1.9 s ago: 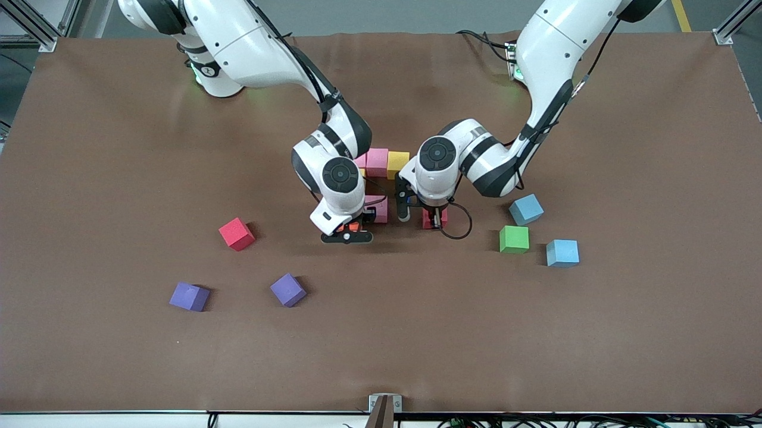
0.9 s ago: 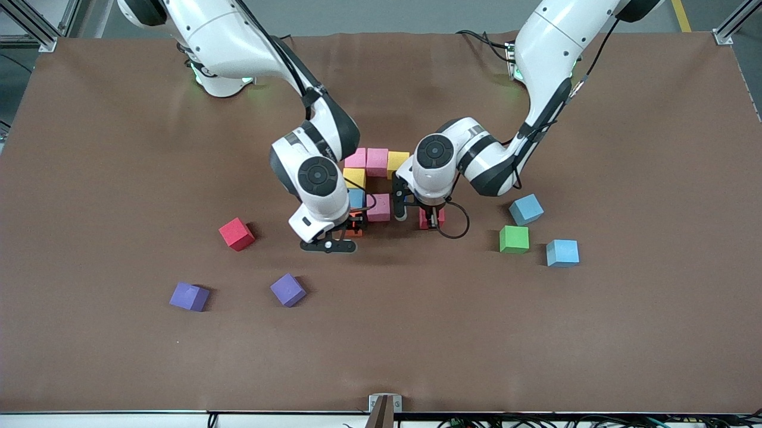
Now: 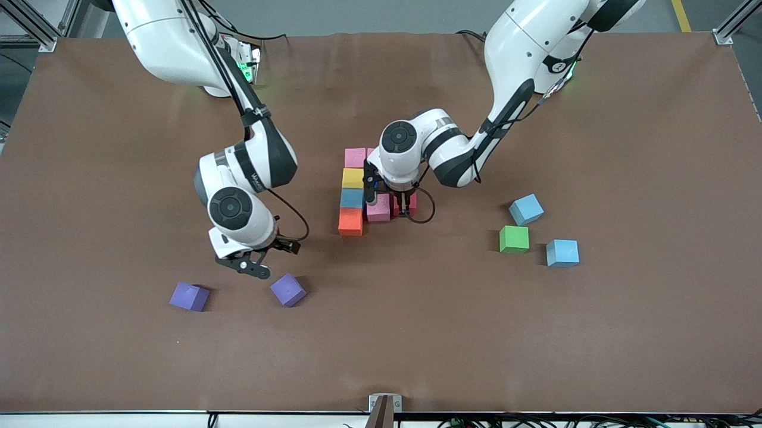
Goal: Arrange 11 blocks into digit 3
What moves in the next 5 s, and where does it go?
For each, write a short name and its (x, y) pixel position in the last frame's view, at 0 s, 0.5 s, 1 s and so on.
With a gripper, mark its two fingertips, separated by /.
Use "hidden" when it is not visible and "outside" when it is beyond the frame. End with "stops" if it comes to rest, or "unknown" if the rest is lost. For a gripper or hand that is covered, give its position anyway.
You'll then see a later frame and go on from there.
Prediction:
red block: hidden (237, 234) (239, 235) (239, 234) (238, 234) (239, 234) (253, 232) (286, 234) (315, 243) (342, 246) (346, 246)
robot's left gripper: (403, 193)/(404, 211) (404, 198)/(406, 215) (398, 196)/(399, 214) (396, 196)/(398, 214) (394, 197)/(396, 215) (395, 200)/(397, 220) (401, 197)/(403, 225) (417, 183)/(421, 213) (479, 198)/(487, 232) (492, 208)/(500, 241) (507, 220)/(513, 252)
robot's right gripper: (258, 238)/(290, 249) (243, 224)/(269, 245) (227, 224)/(249, 247) (222, 222)/(241, 245) (225, 222)/(243, 244) (229, 228)/(241, 241) (244, 224)/(259, 237) (276, 227)/(295, 236) (305, 239)/(327, 239) (329, 244)/(350, 242) (333, 250)/(353, 248)

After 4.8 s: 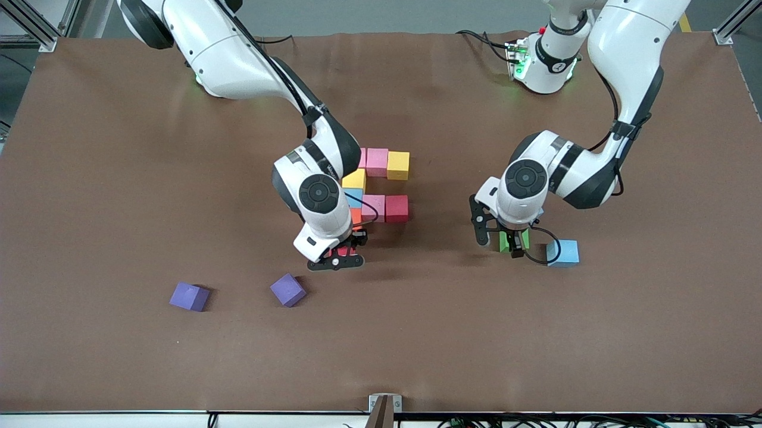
green block: (514, 239) (514, 239) (514, 239) (514, 239) (514, 239) (514, 240) (514, 241) (512, 244) (500, 250) (471, 255) (442, 250)
robot's left gripper: (506, 218)/(513, 249) (515, 230)/(516, 261) (511, 228)/(510, 257) (514, 227)/(513, 257) (513, 220)/(512, 250) (516, 223)/(517, 252) (516, 231)/(516, 250) (515, 236)/(516, 254) (503, 241)/(503, 260) (474, 246)/(474, 265) (443, 240)/(444, 258)
robot's right gripper: (332, 249)/(353, 247) (337, 252)/(357, 251) (338, 249)/(358, 248) (339, 248)/(359, 247) (339, 247)/(359, 246) (339, 246)/(359, 245) (339, 245)/(359, 245) (339, 245)/(359, 245) (333, 243)/(364, 243) (331, 245)/(363, 246) (311, 248)/(346, 251)

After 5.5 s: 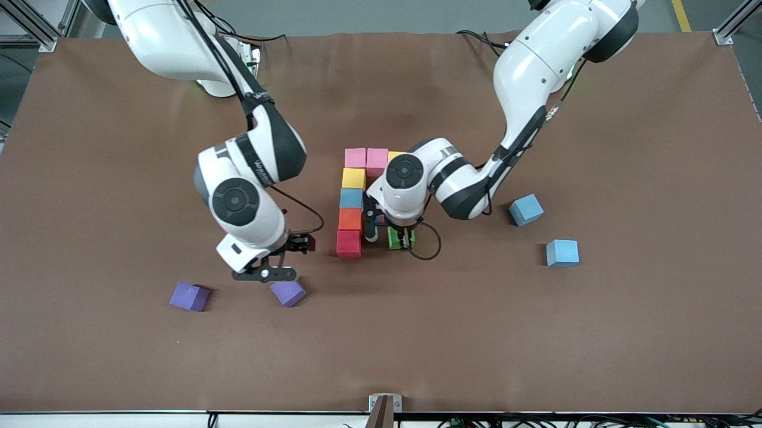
green block: (401, 237) (389, 243) (378, 241) (377, 245) stops
robot's left gripper: (402, 226)/(403, 244) (390, 234)/(392, 252) (378, 232)/(379, 250) (378, 237)/(379, 254) (377, 237)/(378, 254) (380, 234)/(380, 260) (384, 235)/(386, 263) (409, 227)/(415, 258) (456, 221)/(464, 255) (498, 214)/(508, 246) (544, 222)/(550, 253)
robot's right gripper: (266, 250)/(303, 250) (214, 258)/(253, 261) (164, 249)/(206, 249) (157, 243)/(199, 242) (158, 243)/(200, 242) (157, 244)/(199, 243) (152, 244)/(194, 242) (114, 237)/(159, 232) (84, 220)/(132, 216) (82, 206)/(130, 203) (72, 192)/(121, 188)

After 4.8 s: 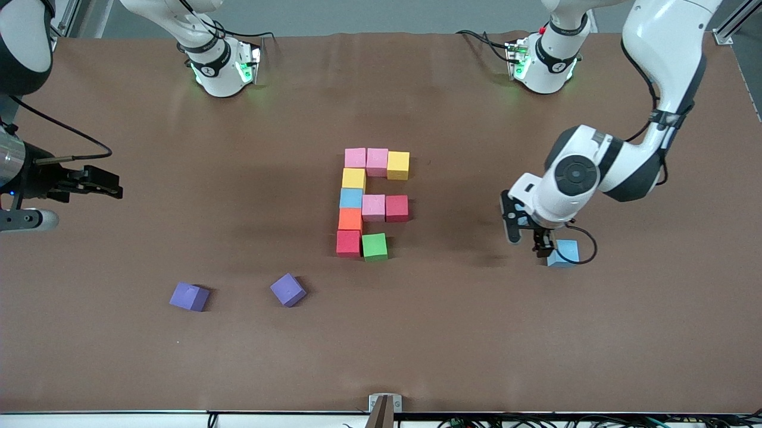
light blue block: (562, 253) (562, 253) (562, 253) (562, 253) (562, 255) (563, 259) (537, 262) (495, 260) (444, 251) (419, 244) (404, 241)
robot's left gripper: (531, 217)/(537, 249) (558, 227)/(563, 258) (562, 234)/(565, 264) (562, 237)/(565, 267) (560, 245)/(562, 269) (560, 251)/(562, 271) (546, 256)/(546, 276) (497, 253)/(497, 274) (441, 239)/(443, 259) (415, 237)/(419, 257) (396, 229)/(400, 248)
robot's right gripper: (71, 198)/(120, 194) (61, 177)/(108, 175) (51, 163)/(99, 160) (43, 159)/(94, 157) (41, 153)/(92, 151) (29, 133)/(82, 130) (27, 118)/(80, 117) (27, 114)/(81, 112) stops

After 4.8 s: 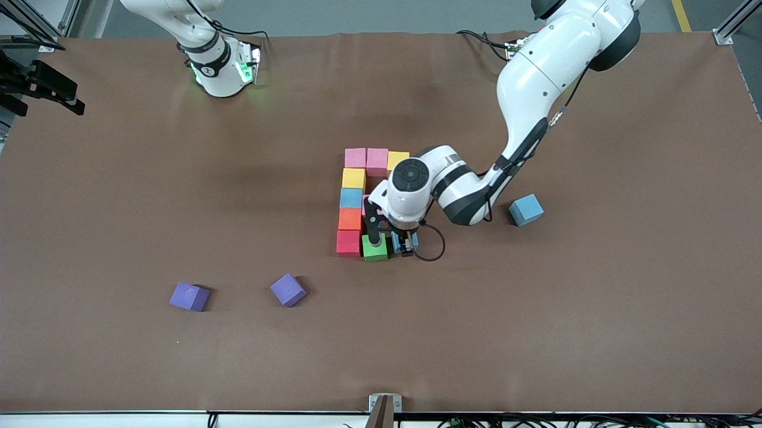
robot's left gripper: (401, 231)/(404, 250) (398, 232)/(401, 250) (397, 236)/(400, 254) (396, 240)/(397, 259) (395, 244)/(395, 262) (394, 245)/(394, 263) (394, 245)/(393, 262) (393, 244)/(393, 262) (393, 244)/(393, 262) (391, 242)/(391, 260) (395, 238)/(394, 265)

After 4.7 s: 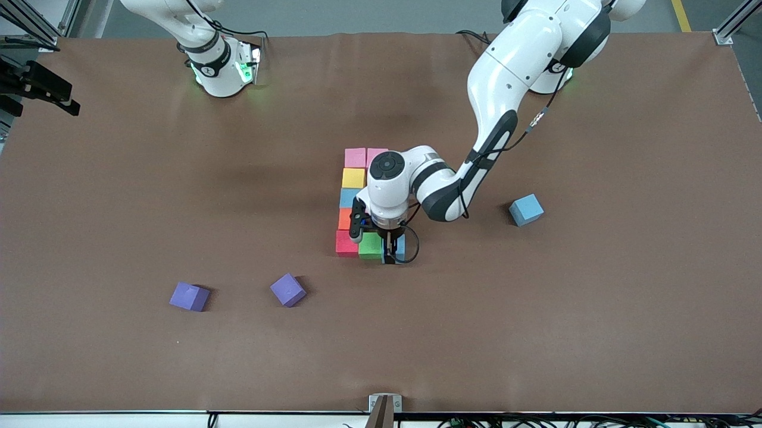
robot's left gripper: (392, 240)/(391, 261) (397, 238)/(397, 265) (405, 228)/(406, 258) (420, 206)/(427, 239) (441, 185)/(468, 213) (483, 192)/(522, 213) (523, 184)/(568, 196) (594, 182)/(643, 188) (645, 169)/(698, 174) (658, 161)/(712, 164) (660, 153)/(714, 153)

